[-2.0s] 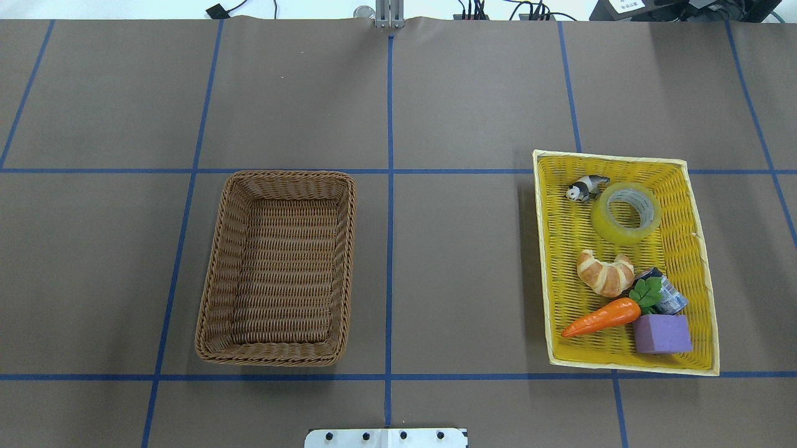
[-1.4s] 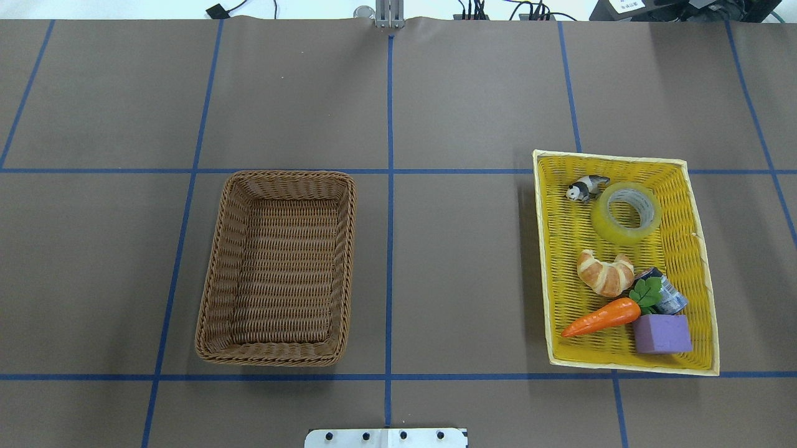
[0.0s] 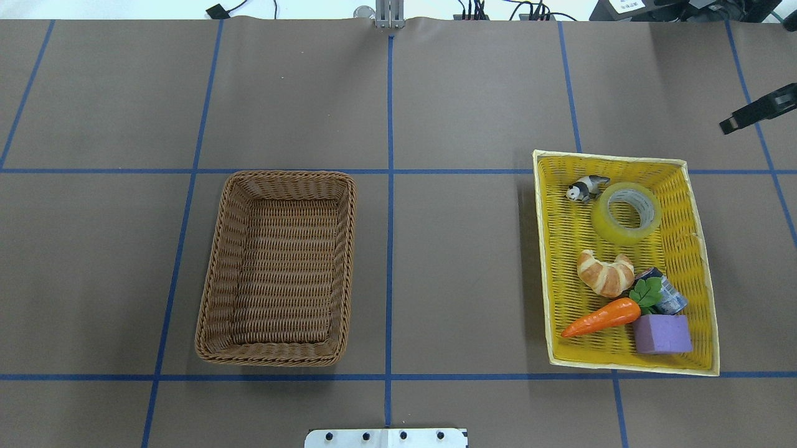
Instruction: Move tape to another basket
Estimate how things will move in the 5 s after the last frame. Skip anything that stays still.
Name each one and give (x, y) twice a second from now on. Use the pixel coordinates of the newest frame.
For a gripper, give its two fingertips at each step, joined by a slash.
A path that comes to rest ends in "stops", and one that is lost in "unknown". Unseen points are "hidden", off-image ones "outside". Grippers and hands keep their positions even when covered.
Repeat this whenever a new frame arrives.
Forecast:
yellow tape roll: (625, 213) (625, 213) (625, 213) (625, 213) (621, 209) (595, 190) (549, 155) (485, 144) (430, 156) (389, 176) (352, 202)
robot's left gripper: outside outside outside outside outside outside outside outside/(25, 101) (90, 105)/(108, 68) (206, 112)/(206, 60) (281, 133)/(270, 73)
robot's right gripper: (726, 129)/(765, 112) (661, 168)/(699, 153) (636, 196)/(671, 180) (630, 208)/(664, 193) (636, 203)/(646, 198) (632, 187)/(640, 183) (578, 150)/(587, 148) (506, 146)/(515, 147) (447, 164)/(455, 168) (414, 185)/(421, 189) (375, 209)/(383, 213)

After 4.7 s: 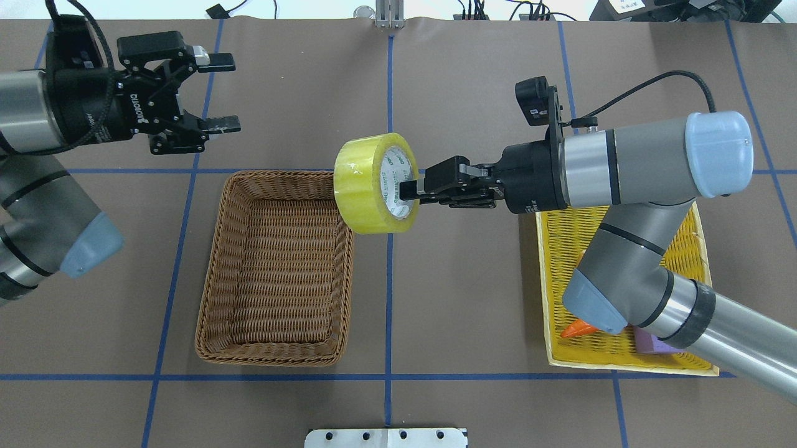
yellow tape roll: (376, 183) (344, 208) (340, 210) (339, 214) (338, 218) (335, 221) (331, 223) (315, 232) (289, 249) (287, 261) (285, 273)
robot's left gripper: (239, 120)/(234, 64) (295, 142)/(285, 82) (317, 176)/(310, 118) (329, 196)/(323, 140) (343, 193)/(342, 177) (340, 197)/(339, 181) (338, 198)/(339, 185) (333, 212)/(341, 203) (308, 236)/(319, 232) (300, 262)/(312, 260) (280, 262)/(305, 262)
robot's right gripper: (400, 192)/(407, 196) (368, 218)/(376, 220) (366, 217)/(373, 220) (366, 214)/(374, 217) (357, 199)/(378, 213) (391, 203)/(419, 218) (492, 136)/(521, 144) (580, 64)/(616, 60) (648, 53)/(688, 34) (706, 68)/(747, 46) (765, 77)/outside

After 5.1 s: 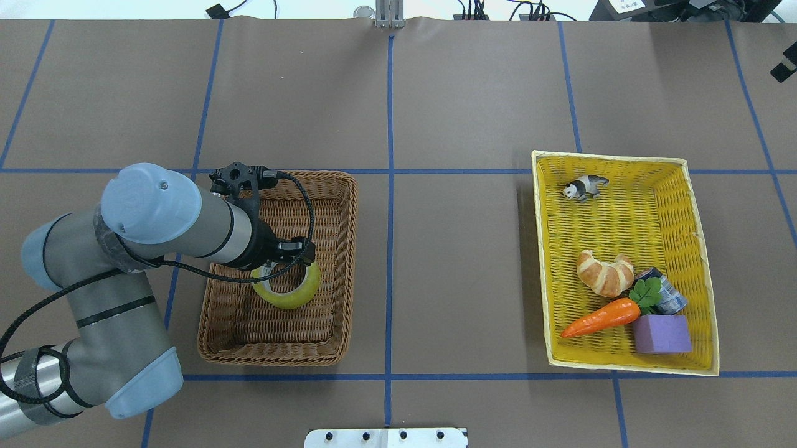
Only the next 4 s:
robot's left gripper: (273, 259)/(306, 259) (191, 214)/(239, 219) (9, 157)/(58, 172) outside outside outside outside outside outside
robot's right gripper: (778, 78)/outside outside outside outside outside outside outside stops

